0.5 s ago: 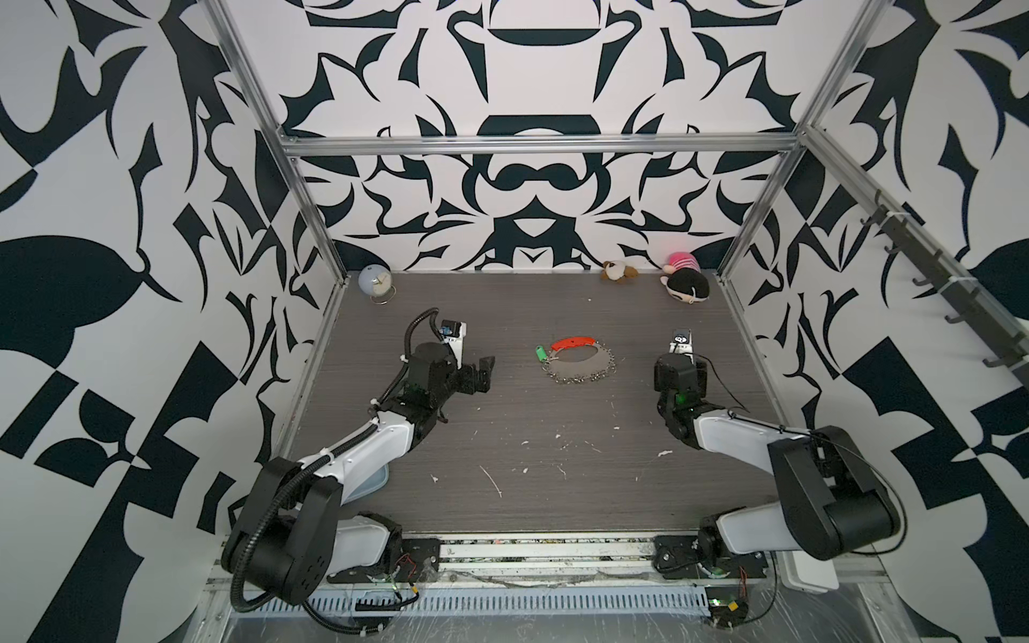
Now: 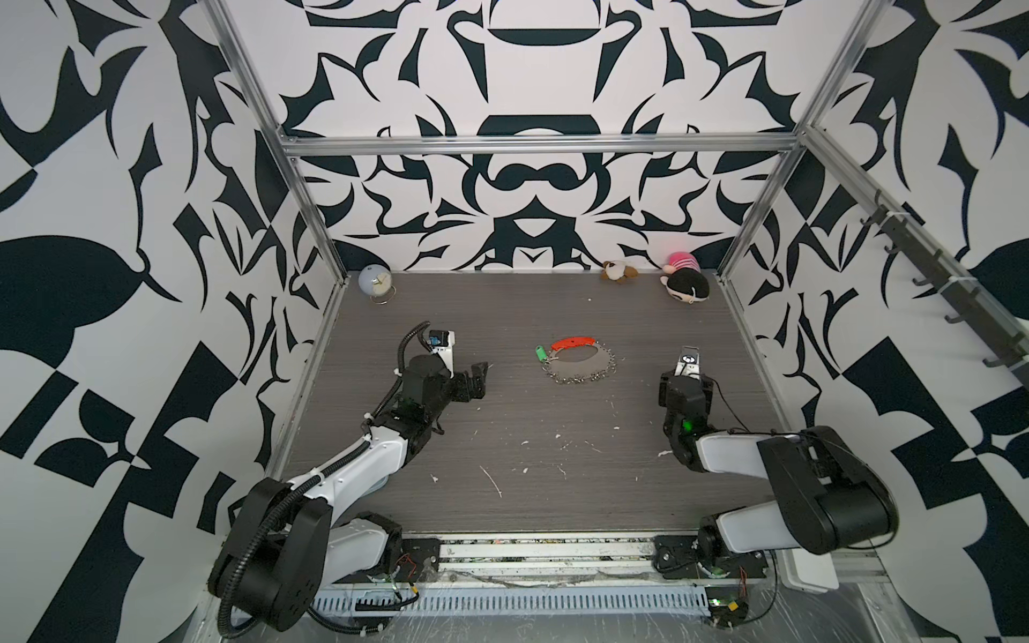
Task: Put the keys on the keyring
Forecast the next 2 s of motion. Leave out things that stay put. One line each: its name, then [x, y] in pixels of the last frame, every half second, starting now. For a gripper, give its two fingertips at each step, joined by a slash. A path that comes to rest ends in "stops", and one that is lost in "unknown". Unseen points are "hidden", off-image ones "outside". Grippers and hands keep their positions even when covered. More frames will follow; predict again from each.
robot's left gripper: [449, 362]/[486, 364] [424, 359]/[465, 358] [365, 371]/[407, 364] stops
robot's right gripper: [676, 371]/[701, 375] [654, 374]/[695, 376] stops

